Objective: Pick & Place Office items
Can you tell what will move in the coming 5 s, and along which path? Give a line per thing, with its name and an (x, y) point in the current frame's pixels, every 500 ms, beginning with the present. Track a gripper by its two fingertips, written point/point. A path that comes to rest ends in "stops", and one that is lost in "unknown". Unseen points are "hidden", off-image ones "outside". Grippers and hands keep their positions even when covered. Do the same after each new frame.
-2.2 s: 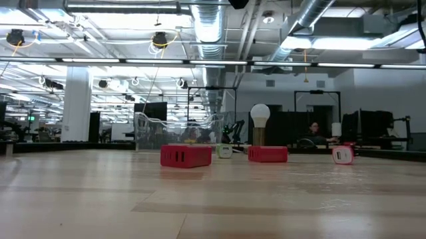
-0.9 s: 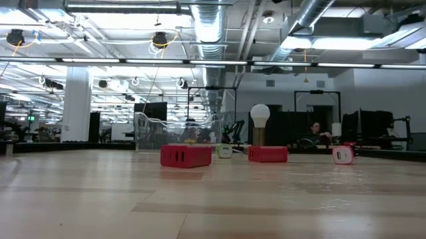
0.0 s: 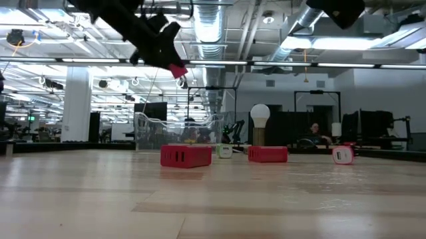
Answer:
pink cube charger: (178, 69) (175, 100) (174, 120) (163, 123) (157, 130) (158, 141) (159, 145) stops
robot's left gripper: (174, 69)/(181, 67) (175, 101)/(182, 98) (172, 118)/(179, 118) (158, 122)/(164, 123) (153, 126)/(160, 128) (159, 124)/(167, 126) (166, 106)/(169, 104) (155, 70)/(153, 55) (179, 126)/(188, 107) (178, 133)/(193, 113) (187, 142)/(202, 120)
robot's right gripper: outside/(310, 5) outside outside outside/(350, 14) outside/(349, 1) outside outside/(345, 0) outside/(342, 0) outside outside outside

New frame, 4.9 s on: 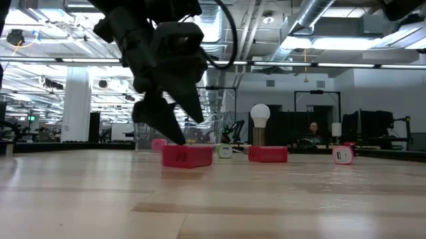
red multi-port charger: (187, 156) (173, 154) (158, 152) (162, 146) (165, 140) (168, 134) (181, 84) (184, 93) (180, 121) (177, 133) (173, 146)
robot's left gripper: (182, 139)/(196, 118) (170, 144)/(183, 134) (157, 133)/(167, 130) (155, 133)/(168, 132) (146, 154)/(162, 155) (164, 137)/(170, 134) (188, 47)/(195, 39) (187, 100)/(195, 97) (173, 119)/(181, 118) (168, 125)/(178, 125) (185, 96)/(196, 92)
robot's right gripper: outside outside outside outside outside outside outside outside/(342, 3) outside/(340, 23) (364, 4)/(333, 38) (340, 94)/(337, 97)

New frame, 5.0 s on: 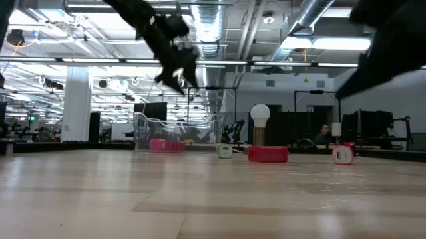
white cube charger: hidden hidden hidden hidden hidden hidden hidden hidden (333, 153) (319, 152) (306, 152)
robot's left gripper: (185, 96)/(196, 92) (194, 5)/outside outside outside stops
robot's right gripper: (340, 94)/(337, 97) (357, 106)/(375, 106) (347, 100)/(362, 101) (349, 127)/(364, 125) (338, 140)/(355, 138) (335, 150)/(352, 146) (340, 149)/(349, 148) (344, 149)/(348, 148) (332, 143)/(337, 143) (325, 140)/(332, 140) (307, 149)/(320, 150)

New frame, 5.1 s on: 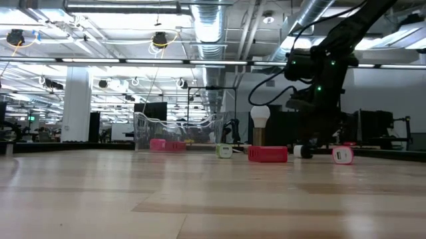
white cube charger: (303, 152) (303, 152) (304, 152) (304, 152) (305, 152) (303, 152) (296, 152) (292, 149) (281, 133) (244, 70) (219, 72)
robot's left gripper: outside outside outside outside outside outside outside outside outside outside (143, 30)/(139, 11)
robot's right gripper: (307, 148)/(320, 150) (327, 153)/(340, 151) (303, 128)/(315, 133) (297, 148)/(309, 150) (297, 161)/(308, 160) (304, 160)/(312, 159) (291, 157)/(300, 156) (289, 155)/(297, 156) (281, 146)/(287, 147) (234, 58)/(240, 63) (213, 77)/(218, 82)

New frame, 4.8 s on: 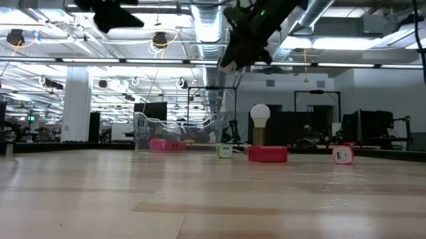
white cube charger: (228, 65) (207, 84) (204, 104) (202, 123) (204, 139) (210, 146) stops
robot's left gripper: (145, 24)/(139, 4) (143, 30)/(139, 12) (142, 31)/(139, 13) (143, 30)/(140, 13) (143, 30)/(140, 13) (143, 30)/(140, 14) (143, 30)/(140, 14) (141, 33)/(138, 15) (140, 35)/(138, 16) (142, 30)/(141, 10) (142, 30)/(140, 10)
robot's right gripper: (223, 67)/(228, 72) (200, 84)/(205, 88) (193, 114)/(199, 117) (198, 120)/(203, 122) (197, 120)/(205, 122) (203, 98)/(210, 100) (246, 72)/(249, 76) (285, 94)/(276, 93) (319, 116)/(324, 117) (336, 115)/(352, 124) (352, 154)/(365, 157)

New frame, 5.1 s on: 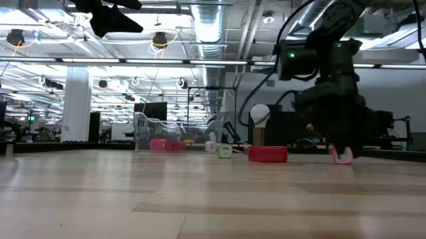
pink and white cube charger: (342, 155) (333, 155) (335, 155) (336, 155) (322, 148) (292, 129) (230, 55) (195, 86) (212, 114) (210, 113) (195, 133)
robot's right gripper: (343, 155)/(356, 158) (323, 151)/(335, 157) (327, 155)/(339, 158) (344, 170)/(353, 170) (325, 156)/(330, 157) (296, 140)/(301, 142) (223, 61)/(228, 67) (190, 87)/(195, 93) (211, 117)/(215, 119) (209, 117)/(213, 119) (207, 116)/(213, 119)

